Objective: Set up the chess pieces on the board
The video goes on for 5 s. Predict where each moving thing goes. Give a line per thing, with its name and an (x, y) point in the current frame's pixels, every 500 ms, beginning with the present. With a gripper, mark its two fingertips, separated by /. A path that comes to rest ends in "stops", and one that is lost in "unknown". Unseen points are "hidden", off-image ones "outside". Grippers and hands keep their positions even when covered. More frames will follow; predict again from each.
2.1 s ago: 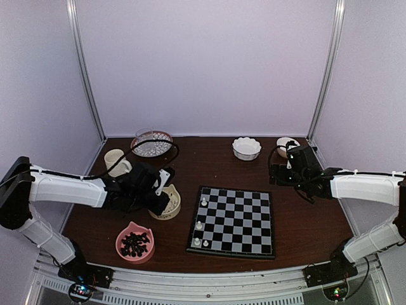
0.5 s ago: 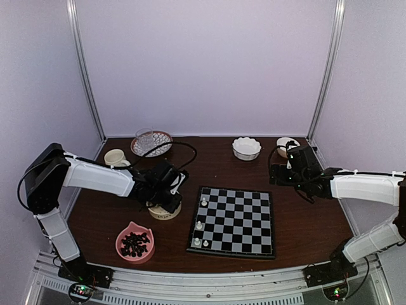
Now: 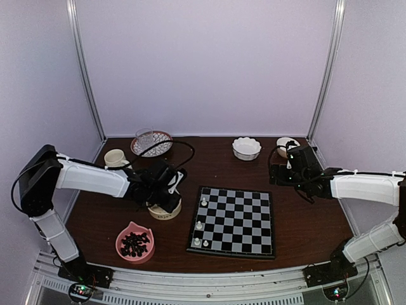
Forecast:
white chess pawn: hidden hidden (185, 207) (200, 225) (204, 228) (208, 226) hidden hidden hidden hidden hidden
robot's left gripper: (175, 200)/(176, 201) (172, 196)/(173, 196) (184, 205)/(184, 205) (199, 222)/(200, 223) (204, 226)/(204, 227) (210, 222)/(210, 223) (208, 224)/(209, 225) (210, 225)/(211, 226) (209, 225)/(210, 227) stops

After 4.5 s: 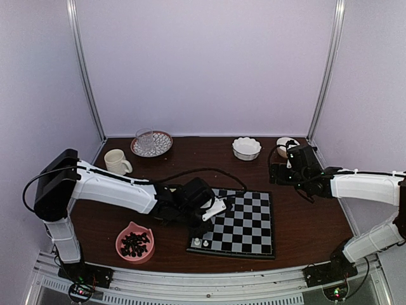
robot's left gripper: (210, 225)/(210, 227) (210, 223)/(212, 229) (210, 216)/(213, 224) (185, 195)/(189, 200) (160, 191)/(168, 195) (160, 193)/(168, 196) (159, 200)/(166, 203) (161, 202)/(166, 204) (161, 201)/(163, 202) (160, 199)/(167, 202) (162, 204)/(165, 205)

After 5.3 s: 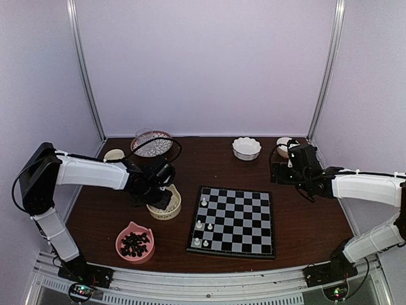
white chess knight: hidden hidden (186, 210) (205, 209) (219, 204) hidden (220, 202) hidden hidden hidden hidden
robot's left gripper: (162, 201)/(163, 202) (168, 199)/(169, 199) (189, 205)/(190, 206) (213, 206)/(214, 207) (223, 200)/(223, 200) (227, 197)/(227, 198) (224, 198)/(225, 199) stops
robot's right gripper: (270, 169)/(293, 171) (262, 170)/(284, 170) (233, 182)/(250, 174) (226, 190)/(240, 179) (228, 190)/(243, 178) (224, 198)/(237, 185) (215, 209)/(228, 191) (218, 206)/(230, 189) (218, 203)/(227, 191) (220, 201)/(225, 194) (220, 203)/(224, 196)

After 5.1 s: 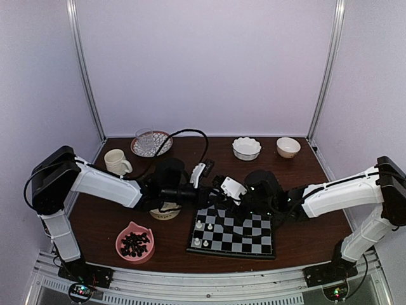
white chess knight: hidden hidden (221, 201) (220, 201) (220, 201) (219, 202) (210, 201) (195, 200) (193, 216) (194, 226) (194, 232)
robot's left gripper: (222, 197)/(224, 198) (220, 196)/(223, 198) (219, 192)/(222, 194) (219, 194)/(222, 196) (221, 196)/(223, 196) (222, 197)/(223, 197) (212, 193)/(212, 193) (195, 189)/(195, 190) (193, 210)/(193, 210) (195, 222)/(195, 222) (195, 229)/(195, 230)
robot's right gripper: (220, 203)/(224, 197) (218, 204)/(222, 198) (218, 206)/(221, 199) (218, 206)/(222, 199) (218, 207)/(221, 201) (218, 208)/(223, 199) (218, 205)/(228, 190) (222, 198)/(234, 184) (227, 192)/(241, 179) stops

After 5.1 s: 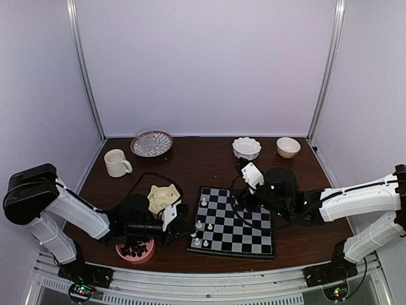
robot's left gripper: (195, 230)/(195, 230) (193, 230)/(193, 231) (192, 233)/(192, 233) (196, 231)/(196, 231) (201, 227)/(202, 228) (203, 227)/(203, 228) (203, 228)/(204, 229) (204, 229)/(204, 230) (202, 229)/(202, 231) (200, 230)/(200, 231) (199, 227)/(200, 233)

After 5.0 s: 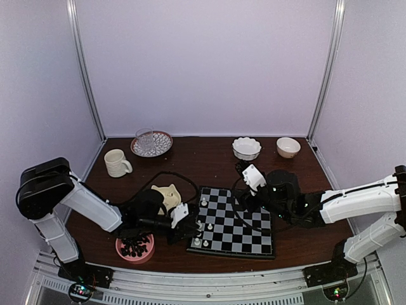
robot's left gripper: (199, 228)/(200, 233) (189, 212)/(192, 219) (156, 185)/(166, 188) (156, 193)/(163, 197) (159, 192)/(164, 197) (160, 193)/(165, 199) (160, 195)/(162, 197) (158, 196)/(160, 198) (154, 199)/(160, 203) (150, 202)/(158, 206) (160, 207)/(163, 208)

